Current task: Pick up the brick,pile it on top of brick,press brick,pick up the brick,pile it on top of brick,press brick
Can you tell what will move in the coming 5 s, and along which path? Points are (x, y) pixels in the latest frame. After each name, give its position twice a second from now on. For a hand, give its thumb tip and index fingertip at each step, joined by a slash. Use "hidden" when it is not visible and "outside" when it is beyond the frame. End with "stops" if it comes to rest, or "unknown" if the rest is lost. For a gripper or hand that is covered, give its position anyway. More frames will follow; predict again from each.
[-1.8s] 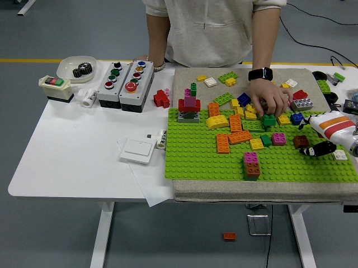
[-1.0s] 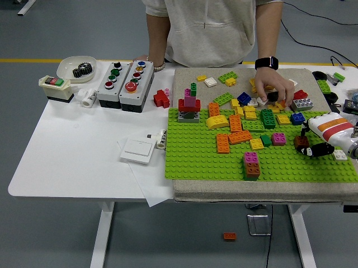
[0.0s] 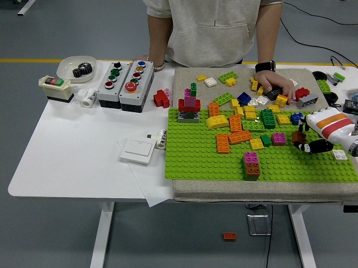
brown square brick: (299, 138) (284, 139) (257, 149) (255, 152) (255, 153) (253, 154) (251, 155) (251, 154) (253, 151) (258, 152) (256, 154)
yellow and orange brick: hidden (284, 89) (262, 57) (227, 30) (223, 26) (214, 18) (203, 7) (210, 2) hidden hidden hidden
white robot hand: (294, 144)/(300, 133) (280, 145)/(285, 133) (254, 157)/(256, 143) (251, 159)/(254, 145) (251, 160)/(254, 146) (249, 161)/(252, 148) (247, 161)/(250, 148) (247, 161)/(251, 148) (250, 158)/(253, 144) (255, 160)/(258, 146) (253, 161)/(256, 147)
human hand on the left: (144, 63)/(133, 60) (144, 63)/(133, 60) (154, 52)/(150, 56) (228, 21)/(228, 39) (222, 21)/(224, 34) (211, 15)/(216, 26) (200, 6)/(206, 15) (207, 1)/(212, 9) outside (209, 0)/(213, 4) (205, 0)/(208, 5)
human hand on the right: (269, 90)/(284, 97) (271, 99)/(290, 106) (261, 51)/(270, 65) (231, 24)/(229, 39) (225, 20)/(226, 34) (215, 12)/(218, 26) (207, 3)/(206, 16) (214, 1)/(209, 12) (220, 1)/(213, 9) outside outside

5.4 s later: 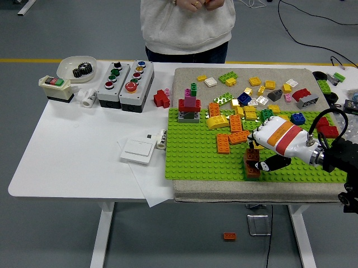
white robot hand: (248, 163)/(252, 149) (249, 162)/(252, 148) (249, 163)/(251, 148) (250, 163)/(249, 146) (251, 162)/(245, 134) (250, 161)/(246, 130) (249, 166)/(249, 139) (249, 173)/(251, 150) (248, 174)/(250, 153) (246, 176)/(249, 156) (245, 176)/(247, 157)
human hand on the left: (204, 1)/(201, 7) (202, 1)/(200, 7) (199, 0)/(196, 6) (198, 0)/(194, 7) (197, 0)/(194, 6) (198, 0)/(195, 5) (202, 0)/(200, 5) (207, 0)/(207, 5) (209, 0)/(211, 6) (208, 0)/(211, 9) (206, 2)/(207, 11)

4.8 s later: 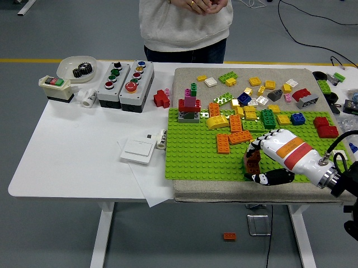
yellow and orange brick: hidden (207, 4) (206, 4) (202, 6) (191, 9) (233, 71) (243, 86) (241, 85) stops
white robot hand: (245, 176)/(248, 156) (244, 176)/(247, 157) (244, 177)/(247, 159) (245, 178)/(247, 160) (246, 170)/(248, 151) (260, 143)/(266, 126) (267, 143)/(273, 127) (271, 146)/(276, 130) (274, 146)/(278, 130) (277, 146)/(281, 129) (278, 135)/(283, 117)
human hand on the left: (206, 1)/(208, 10) (205, 2)/(205, 13) (204, 2)/(204, 13) (200, 3)/(200, 15) (189, 7)/(189, 18) (170, 9)/(167, 21) (130, 7)/(128, 18) (123, 20)/(122, 29) (105, 24)/(102, 29) (51, 20)/(45, 24) outside
human hand on the right: (213, 1)/(206, 12) (211, 2)/(206, 13) (211, 2)/(205, 13) (207, 2)/(201, 15) (195, 2)/(192, 19) (231, 60)/(237, 68) (214, 54)/(222, 58) (228, 51)/(233, 55) (192, 43)/(197, 47) (91, 25)/(102, 31) outside

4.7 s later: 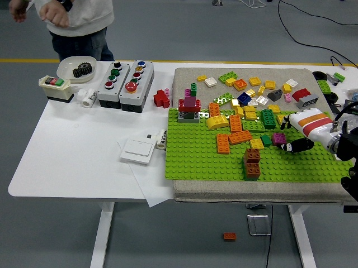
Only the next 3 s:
white robot hand: (278, 146)/(282, 129) (278, 127)/(284, 109) (285, 108)/(289, 92) (314, 96)/(306, 87) (318, 97)/(315, 90) (316, 100)/(313, 93) (317, 99)/(314, 93)

